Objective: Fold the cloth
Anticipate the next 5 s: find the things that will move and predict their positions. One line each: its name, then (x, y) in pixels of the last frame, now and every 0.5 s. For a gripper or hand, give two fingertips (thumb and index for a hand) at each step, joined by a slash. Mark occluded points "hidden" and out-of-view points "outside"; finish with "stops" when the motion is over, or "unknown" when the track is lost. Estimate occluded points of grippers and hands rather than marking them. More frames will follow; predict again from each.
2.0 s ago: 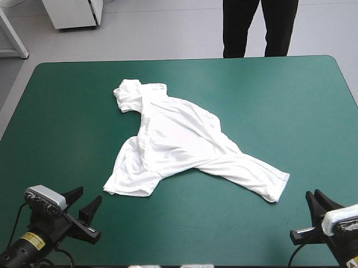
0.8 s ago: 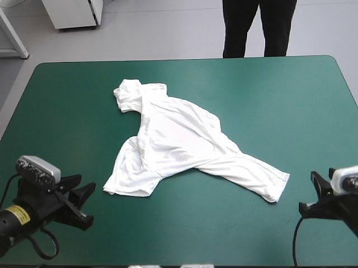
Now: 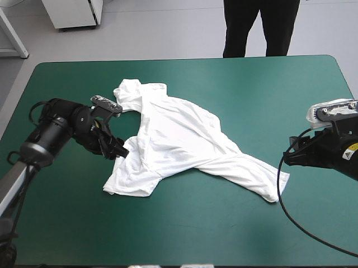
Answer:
white T-shirt: (180, 143) (180, 143) (180, 143) (180, 143) (180, 143) (180, 143) (180, 141) (178, 143) (173, 149) (169, 155) (175, 161)
left gripper: (114, 150)/(123, 142) (119, 145)/(129, 146) (124, 141)/(135, 150) (128, 145)/(134, 150) (130, 147)/(133, 150) (129, 146)/(131, 148) (125, 142)/(127, 143) (102, 122)/(106, 125) (61, 86)/(65, 91) (20, 50)/(24, 58) (45, 55)/(49, 62)
right gripper: (292, 139)/(309, 138) (294, 143)/(311, 141) (296, 147)/(312, 145) (281, 161)/(300, 155) (274, 172)/(295, 165) (273, 170)/(290, 166) (274, 153)/(282, 151) (287, 131)/(291, 129) (315, 103)/(318, 99) (342, 75)/(346, 69) (327, 82)/(331, 77)

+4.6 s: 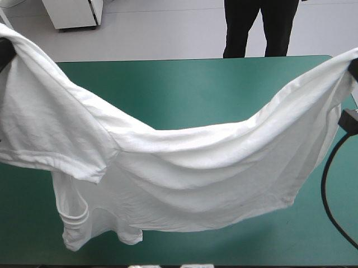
white T-shirt: (168, 156) (178, 163) (188, 169) (196, 174) (196, 174) (196, 174) (196, 174) (196, 174) (194, 169) (155, 161) (125, 155)
left gripper: (9, 41)/(13, 49) (58, 60)/(61, 66) (106, 80)/(109, 83) (139, 99)/(142, 100) (127, 116)/(131, 118) (114, 133)/(119, 135) (112, 151)/(124, 158) (116, 160)/(127, 167) (103, 163)/(109, 166) (58, 140)/(61, 143) (32, 120)/(37, 122)
right gripper: (349, 68)/(353, 61) (319, 87)/(323, 82) (290, 106)/(293, 103) (271, 121)/(276, 120) (287, 127)/(296, 126) (303, 132)/(317, 132) (303, 139)/(319, 139) (299, 141)/(315, 141) (296, 135)/(312, 133) (280, 130)/(295, 127) (266, 130)/(280, 125)
human hand: outside outside outside (303, 1)/(302, 4) (304, 1)/(303, 4) (306, 1)/(303, 4) (306, 1)/(304, 4) (305, 1)/(303, 3) (305, 1)/(303, 3) (309, 1)/(306, 4) (317, 3)/(313, 7)

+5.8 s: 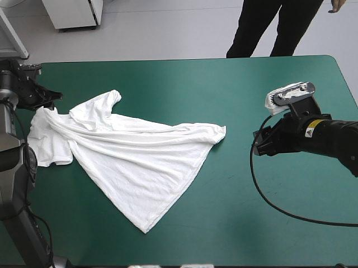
white T-shirt: (120, 150) (120, 150) (120, 150) (120, 150) (120, 150) (120, 150) (120, 150) (120, 150) (120, 150) (120, 150) (129, 141)
left gripper: (38, 107)/(52, 109) (75, 103)/(87, 111) (106, 164)/(118, 172) (126, 213)/(135, 228) (139, 216)/(147, 237) (147, 213)/(155, 228) (151, 212)/(156, 219) (154, 212)/(157, 214) (154, 212)/(156, 214) (147, 212)/(149, 215) (125, 184)/(128, 187)
right gripper: (256, 135)/(268, 128) (264, 137)/(276, 130) (268, 139)/(279, 132) (266, 136)/(277, 130) (262, 131)/(274, 127) (254, 127)/(267, 123) (230, 127)/(243, 120) (215, 133)/(228, 124) (212, 137)/(219, 132) (210, 137)/(213, 135) (228, 115)/(231, 113)

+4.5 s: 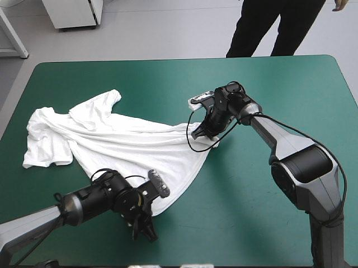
white T-shirt: (120, 150) (128, 141) (156, 125) (174, 106) (183, 100) (188, 81) (192, 44) (191, 49) (191, 90) (193, 142) (193, 164)
left gripper: (147, 213)/(150, 216) (126, 185)/(128, 188) (110, 115)/(113, 121) (45, 42)/(50, 52) outside outside outside (120, 43)/(121, 46) (118, 96)/(120, 99) (114, 194)/(117, 196) (111, 227)/(114, 229)
right gripper: (210, 137)/(213, 136) (227, 116)/(231, 114) (260, 81)/(264, 77) (314, 19)/(320, 13) outside outside outside (263, 49)/(266, 47) (268, 99)/(271, 97) (278, 189)/(281, 188) (279, 226)/(285, 226)

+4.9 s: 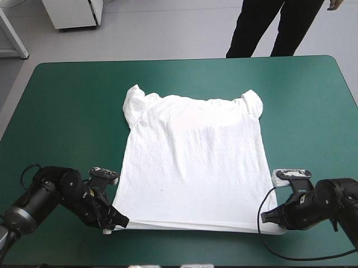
white T-shirt: (194, 163) (192, 170) (192, 170) (192, 170) (192, 170) (192, 170) (192, 170) (192, 170) (192, 170) (192, 170) (189, 167)
left gripper: (112, 224)/(114, 227) (109, 238)/(112, 241) (106, 222)/(118, 233) (109, 156)/(118, 168) (118, 142)/(130, 144) (121, 146)/(134, 152) (127, 147)/(133, 151) (128, 147)/(131, 149) (128, 147)/(131, 149) (128, 146)/(131, 149) (125, 132)/(128, 134)
right gripper: (280, 225)/(284, 224) (275, 231)/(293, 234) (277, 211)/(287, 222) (280, 170)/(287, 187) (274, 133)/(280, 152) (270, 124)/(275, 142) (265, 126)/(270, 143) (258, 142)/(272, 140) (254, 146)/(266, 144) (255, 146)/(258, 145) (255, 127)/(258, 126)

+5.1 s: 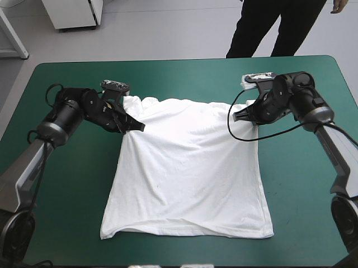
white T-shirt: (189, 166) (191, 138) (192, 119) (196, 91) (201, 75) (202, 111) (201, 137) (202, 144) (203, 148) stops
left gripper: (125, 129)/(128, 131) (111, 93)/(113, 97) (106, 62)/(108, 67) (120, 35)/(122, 39) (132, 42)/(134, 45) (130, 113)/(133, 116) (124, 161)/(126, 163) (118, 146)/(124, 150) (114, 122)/(123, 126) (113, 101)/(127, 109) (114, 96)/(130, 106)
right gripper: (255, 123)/(258, 122) (269, 90)/(273, 88) (278, 60)/(282, 57) (275, 33)/(279, 31) (267, 40)/(271, 38) (270, 111)/(273, 109) (275, 157)/(279, 156) (281, 154)/(286, 149) (286, 142)/(294, 134) (286, 137)/(299, 134) (281, 139)/(296, 141)

